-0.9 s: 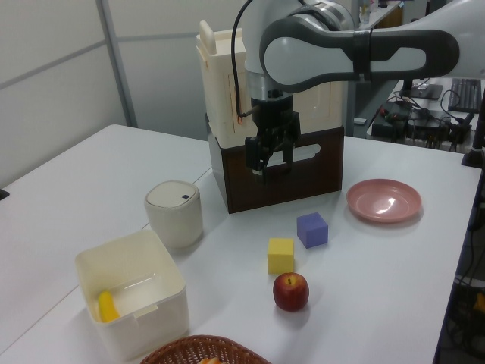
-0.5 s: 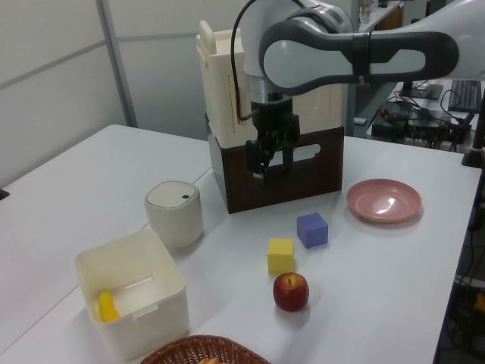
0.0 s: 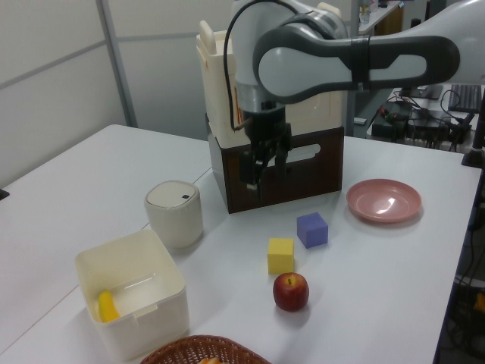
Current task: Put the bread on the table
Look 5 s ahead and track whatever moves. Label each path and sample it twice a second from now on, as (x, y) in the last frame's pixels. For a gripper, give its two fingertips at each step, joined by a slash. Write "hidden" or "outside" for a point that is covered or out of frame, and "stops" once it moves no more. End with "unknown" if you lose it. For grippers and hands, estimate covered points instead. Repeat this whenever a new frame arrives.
golden bread roll: hidden hidden hidden hidden hidden hidden hidden hidden (218, 312) (254, 254) (258, 265)
gripper: (281, 175)/(258, 197) (259, 220)/(235, 248) (247, 288)/(217, 326) (230, 334)/outside outside outside outside outside (221, 307)/(200, 317) (259, 243)/(242, 257) (274, 201)/(250, 222)

